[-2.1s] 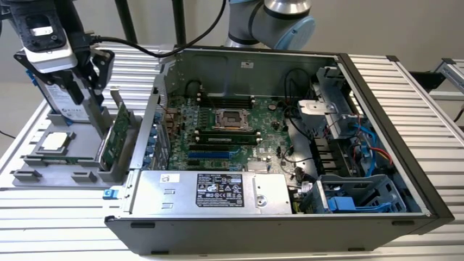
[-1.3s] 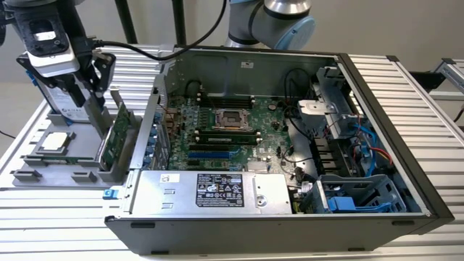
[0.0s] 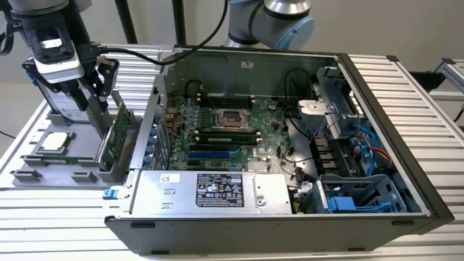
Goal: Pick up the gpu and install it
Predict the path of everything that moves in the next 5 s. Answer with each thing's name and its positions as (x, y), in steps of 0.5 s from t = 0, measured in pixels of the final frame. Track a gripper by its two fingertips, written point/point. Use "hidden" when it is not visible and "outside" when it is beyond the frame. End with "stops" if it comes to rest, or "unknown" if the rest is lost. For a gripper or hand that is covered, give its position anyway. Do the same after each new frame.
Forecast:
gripper: (116, 105)/(67, 103) (117, 107)/(68, 105) (117, 108)/(69, 106) (117, 108)/(69, 106) (118, 109)/(69, 107) (118, 110)/(70, 108) (118, 111)/(70, 109) (119, 113)/(71, 111) (119, 115)/(72, 113) stops

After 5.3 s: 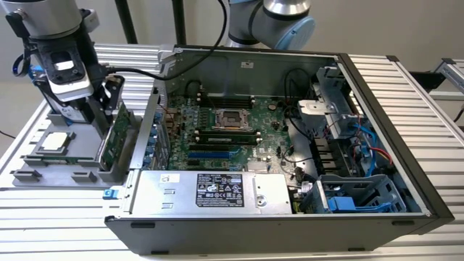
gripper: (121, 119)/(74, 117) (122, 121)/(75, 119) (122, 122)/(76, 121) (123, 123)/(77, 122) (123, 124)/(77, 122) (123, 125)/(77, 123) (123, 126)/(78, 125) (124, 128)/(79, 126) stops

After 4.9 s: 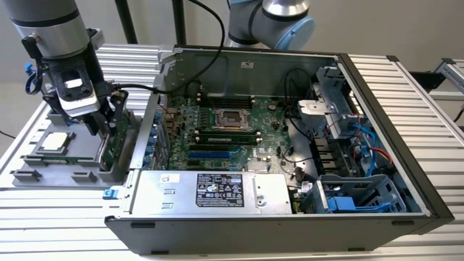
gripper: (124, 131)/(80, 129) (125, 132)/(80, 131) (125, 133)/(81, 132) (126, 133)/(81, 133) (126, 133)/(81, 134) (127, 133)/(82, 136) stops

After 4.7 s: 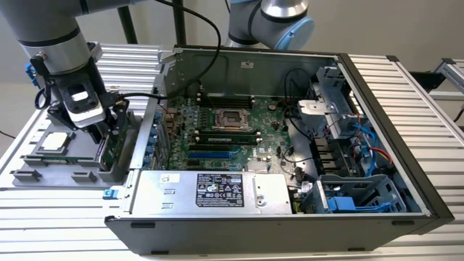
gripper: (127, 137)/(83, 139) (127, 138)/(84, 139) (127, 139)/(84, 140) (127, 139)/(84, 140) (127, 139)/(84, 140) (108, 144)/(108, 144) stops

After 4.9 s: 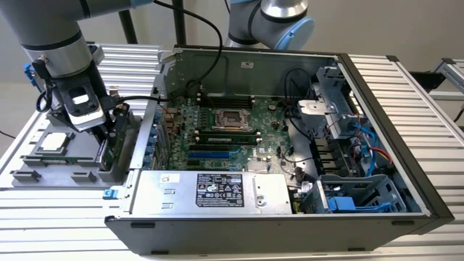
gripper: (108, 144)/(108, 144) (108, 144)/(108, 144) (108, 144)/(108, 144) (107, 143)/(107, 143) (107, 142)/(107, 142) (106, 141)/(106, 141) (106, 140)/(106, 140) (106, 139)/(106, 139) (105, 138)/(105, 138) stops

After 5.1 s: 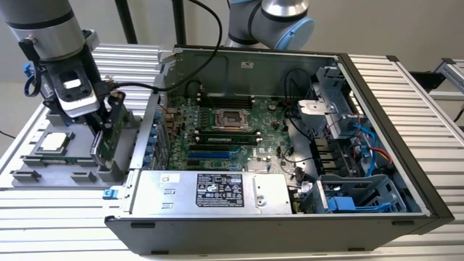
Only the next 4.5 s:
green graphics card: (109, 132) (108, 131) (108, 131) (107, 130) (106, 129) (106, 128) (105, 126) (103, 124) (102, 122) (100, 119)
gripper: (104, 136)/(104, 136) (103, 135)/(103, 135) (103, 134)/(103, 134) (103, 134)/(103, 134) (102, 133)/(102, 133) (101, 131)/(101, 131) (100, 129)/(100, 129) (99, 127)/(99, 127) (97, 124)/(97, 124) (96, 122)/(96, 122)

